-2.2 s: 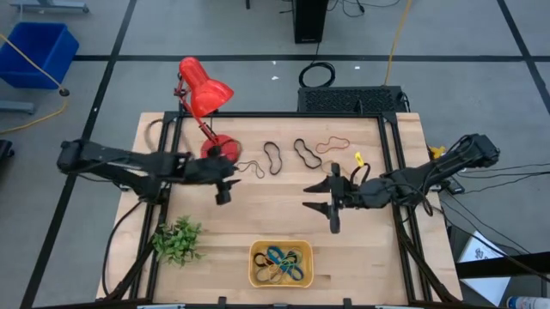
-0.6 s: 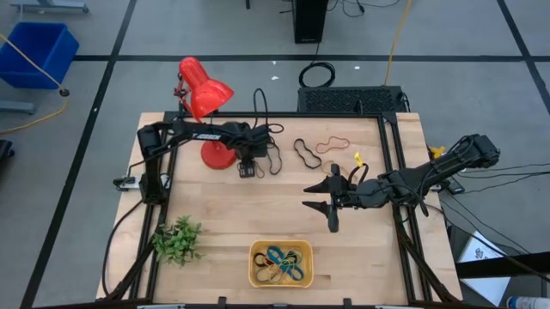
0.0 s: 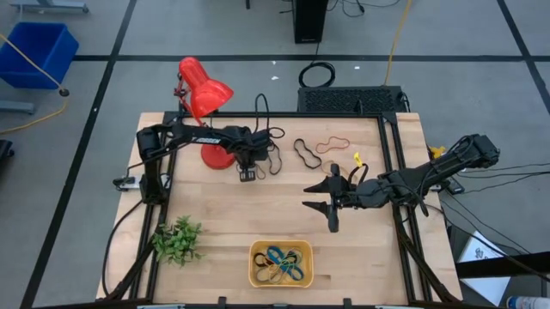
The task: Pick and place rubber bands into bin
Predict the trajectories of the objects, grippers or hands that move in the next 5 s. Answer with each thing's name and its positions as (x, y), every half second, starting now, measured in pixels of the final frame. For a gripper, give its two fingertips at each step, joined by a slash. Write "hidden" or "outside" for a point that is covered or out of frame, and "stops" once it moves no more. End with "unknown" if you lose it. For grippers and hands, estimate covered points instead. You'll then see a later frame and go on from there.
thin brown rubber band: (251, 169) (253, 165) (258, 193) (264, 224) (270, 251) (274, 261) stops
robot's left gripper: (249, 167)/(249, 167) (251, 157)/(251, 157) (264, 168)/(264, 168) (266, 206)/(266, 206) (272, 245)/(272, 245) (276, 256)/(276, 256) (276, 258)/(276, 259) (273, 256)/(273, 265) (266, 228)/(262, 240) (229, 193)/(226, 206) (222, 185)/(221, 196)
robot's right gripper: (303, 202)/(304, 191) (304, 207)/(305, 196) (304, 208)/(305, 196) (306, 213)/(306, 201) (309, 210)/(309, 199) (311, 211)/(311, 199) (312, 211)/(312, 199) (312, 211)/(312, 199) (312, 220)/(311, 209) (308, 182)/(311, 173) (328, 166)/(331, 161)

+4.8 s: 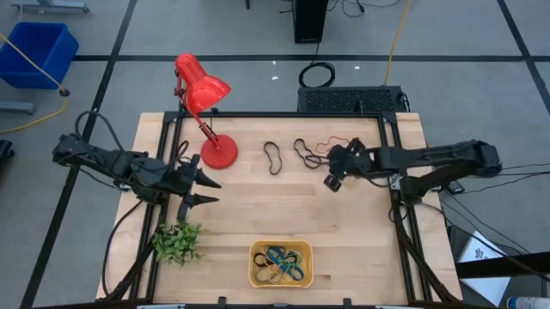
tan rubber band: (336, 170) (336, 170) (336, 170) (336, 170) (333, 169) (327, 152) (297, 183) (289, 235) (284, 253) stops
robot's right gripper: (327, 165)/(331, 159) (330, 174)/(333, 170) (339, 181)/(342, 177) (341, 181)/(341, 181) (328, 175)/(328, 175) (324, 148)/(324, 148) (302, 187)/(302, 187) (292, 242)/(292, 242) (292, 259)/(292, 259) (290, 264)/(290, 264) (288, 265)/(288, 263)

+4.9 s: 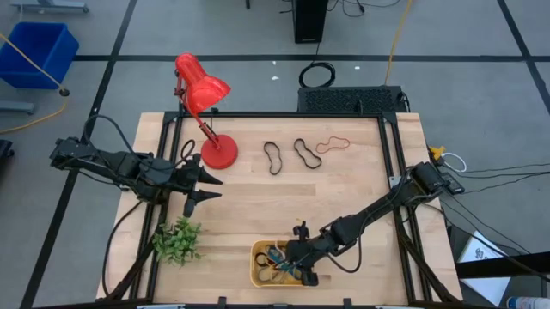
robot's left gripper: (223, 183)/(222, 195) (223, 183)/(222, 195) (223, 184)/(222, 195) (223, 184)/(222, 195) (222, 184)/(221, 195) (222, 184)/(221, 195) (225, 182)/(224, 193) (226, 180)/(224, 191) (253, 172)/(254, 184) (272, 163)/(274, 173) (272, 166)/(275, 175)
robot's right gripper: (289, 265)/(289, 263) (288, 269)/(287, 261) (287, 265)/(285, 254) (282, 220)/(283, 210) (286, 232)/(286, 223) (286, 251)/(285, 242) (296, 249)/(293, 239) (316, 214)/(314, 204) (315, 184)/(316, 175) stops

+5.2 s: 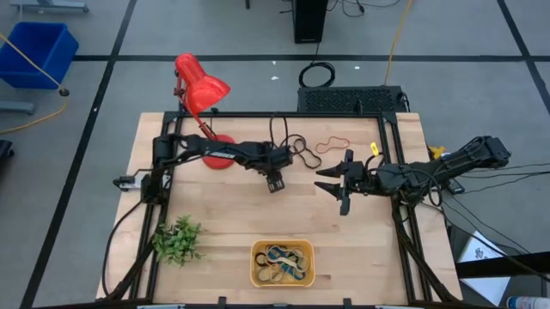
black rubber band: (272, 158) (273, 159) (274, 160) (278, 173) (284, 195) (288, 209) (291, 212) (294, 214) (297, 218) (299, 232) (294, 257)
robot's left gripper: (273, 167)/(276, 175) (273, 169)/(276, 176) (271, 174)/(271, 174) (276, 173)/(277, 173) (286, 199)/(286, 200) (293, 213)/(293, 213) (297, 219)/(297, 220) (297, 221)/(297, 221) (298, 219)/(298, 225) (279, 220)/(277, 235) (260, 216)/(260, 231)
robot's right gripper: (315, 182)/(316, 173) (315, 182)/(316, 173) (315, 182)/(316, 173) (315, 193)/(315, 184) (302, 197)/(303, 188) (293, 211)/(294, 201) (292, 208)/(293, 198) (292, 203)/(292, 202) (294, 207)/(294, 207) (300, 218)/(300, 218) (289, 252)/(289, 252)

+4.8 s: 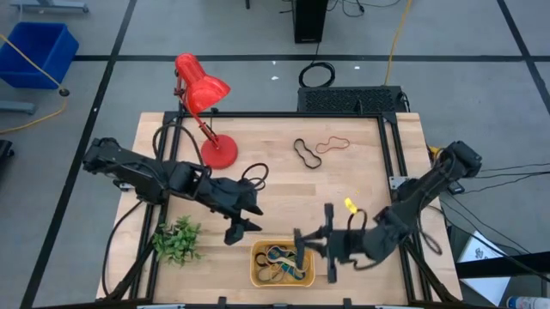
black rubber band: (299, 250) (286, 268) (283, 270) (281, 270) stops
robot's left gripper: (263, 214)/(262, 230) (261, 216)/(261, 231) (262, 215)/(262, 230) (262, 215)/(262, 230) (262, 215)/(262, 230) (263, 215)/(263, 230) (275, 180)/(277, 195) (291, 151)/(296, 164) (311, 152)/(314, 163) (308, 158)/(308, 170) (310, 160)/(309, 172)
robot's right gripper: (295, 239)/(295, 239) (282, 263)/(282, 262) (279, 259)/(279, 259) (276, 260)/(276, 258) (277, 264)/(275, 253) (289, 246)/(289, 232) (315, 223)/(314, 209) (322, 196)/(323, 183) (320, 191)/(322, 179) (320, 190)/(323, 178) (320, 186)/(323, 175)

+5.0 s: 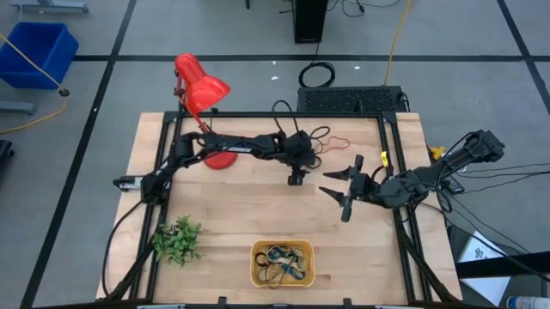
black rubber band: (307, 154) (307, 154) (308, 154) (305, 154) (303, 153) (298, 168) (294, 203) (293, 228) (292, 254) (292, 270) (293, 271)
robot's left gripper: (310, 160)/(309, 172) (309, 160)/(308, 172) (309, 161)/(308, 169) (308, 164)/(308, 165) (304, 155)/(304, 156) (305, 162)/(305, 162) (296, 216)/(295, 216) (296, 259)/(296, 259) (288, 267)/(288, 267) (278, 260)/(278, 265) (274, 249)/(274, 254)
robot's right gripper: (320, 186)/(323, 175) (320, 187)/(323, 175) (320, 186)/(323, 175) (320, 187)/(323, 175) (320, 187)/(324, 175) (325, 204)/(327, 192) (328, 217)/(328, 205) (330, 222)/(330, 209) stops

